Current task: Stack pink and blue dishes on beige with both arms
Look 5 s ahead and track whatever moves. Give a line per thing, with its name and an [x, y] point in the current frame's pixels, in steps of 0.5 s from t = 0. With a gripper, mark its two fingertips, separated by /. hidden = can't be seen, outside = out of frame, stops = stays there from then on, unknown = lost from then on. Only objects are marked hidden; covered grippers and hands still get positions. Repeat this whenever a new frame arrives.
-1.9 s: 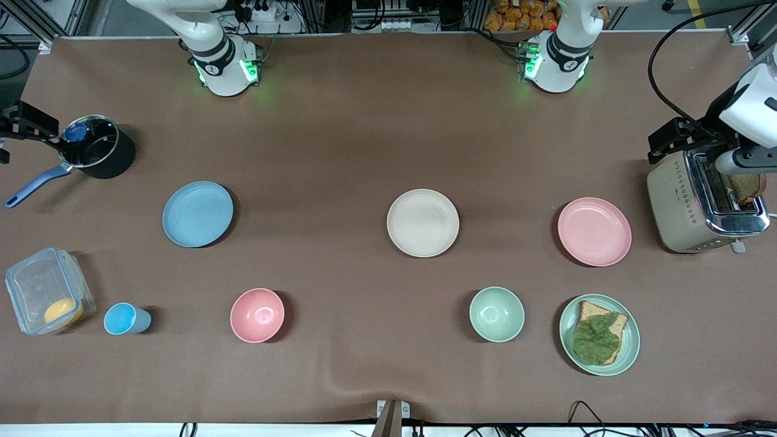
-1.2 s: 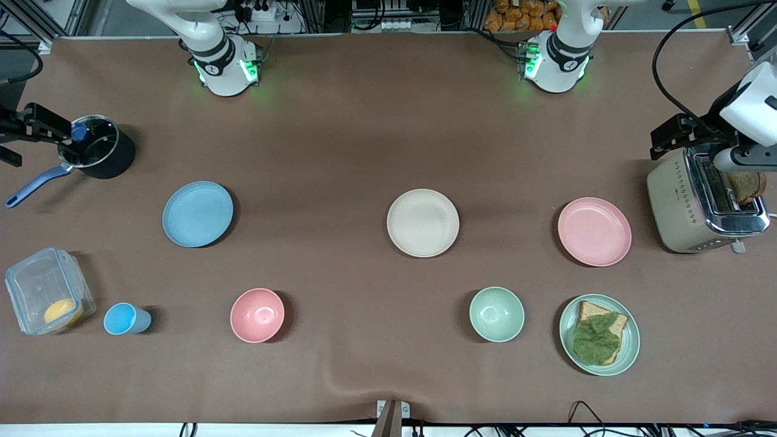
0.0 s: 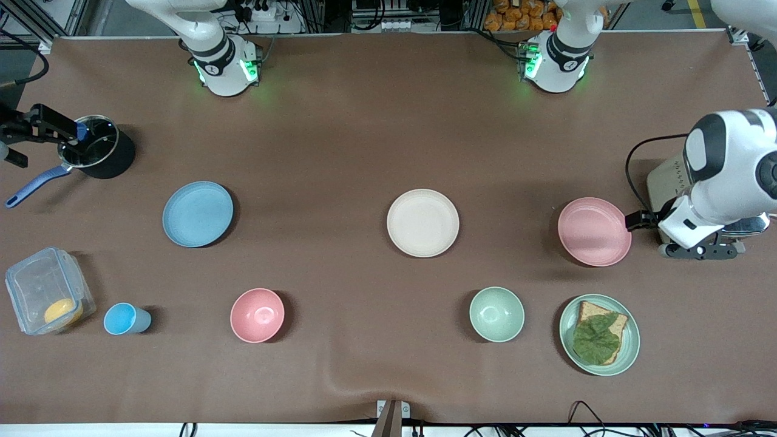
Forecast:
pink plate: [595, 232] [595, 232] [595, 232] [587, 233] [567, 238] [547, 242] [519, 242] [483, 236] [446, 231] [427, 226] [426, 221]
robot's left gripper: [631, 229]/[670, 229] [622, 236]/[656, 238] [613, 234]/[640, 236] [614, 235]/[637, 235] [622, 235]/[625, 235] [594, 245]/[595, 245] [542, 245]/[544, 246] [462, 227]/[463, 227] [461, 232]/[463, 232] [462, 224]/[463, 224] [461, 221]/[462, 221]
robot's right gripper: [30, 162]/[82, 150] [60, 174]/[109, 160] [88, 184]/[134, 169] [89, 184]/[134, 169] [91, 186]/[136, 172] [85, 185]/[130, 172] [75, 183]/[120, 172] stops

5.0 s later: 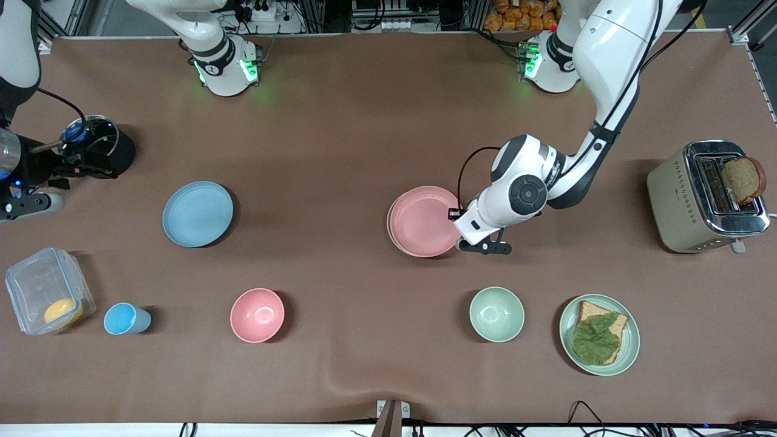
blue plate: [198, 214] [198, 214] [198, 214] [198, 214] [198, 214] [198, 214] [198, 214] [198, 214] [197, 214] [202, 218] [224, 225]
robot's left gripper: [460, 221]/[462, 221] [459, 221]/[460, 221] [456, 221]/[458, 221] [452, 221]/[460, 222] [452, 228]/[482, 232] [534, 213]/[575, 213] [597, 183]/[645, 179] [644, 169]/[695, 165] [643, 169]/[695, 165] [646, 168]/[697, 164] [648, 165]/[700, 162]
robot's right gripper: [71, 184]/[114, 174] [64, 186]/[108, 176] [53, 186]/[99, 177] [56, 188]/[101, 178] [55, 187]/[100, 178] [68, 198]/[111, 189] [98, 218]/[133, 213] [133, 212]/[162, 211] [164, 213]/[176, 213] [168, 214]/[170, 214] [194, 218]/[195, 218]

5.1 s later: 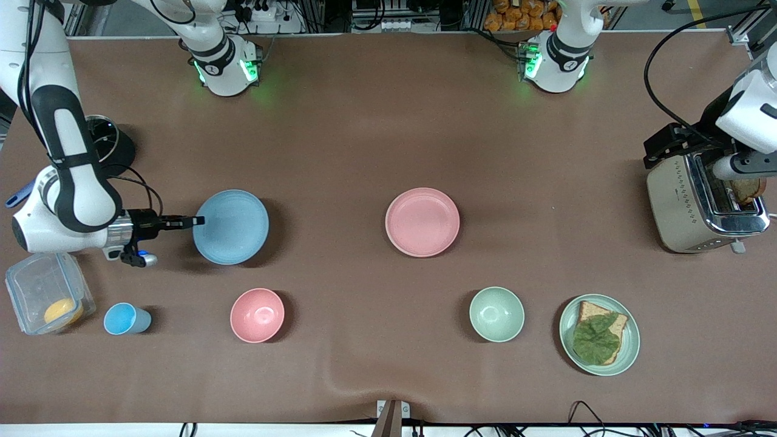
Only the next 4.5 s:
blue plate: [231, 227] [310, 232] [408, 222] [422, 226] stops
robot's right gripper: [201, 219]/[202, 219] [276, 224]/[277, 224] [375, 211]/[376, 211] [392, 213]/[395, 213] [377, 221]/[399, 225] [336, 242]/[364, 244] [236, 266]/[274, 264] [123, 242]/[172, 239] [15, 142]/[70, 144] [15, 147]/[64, 147]

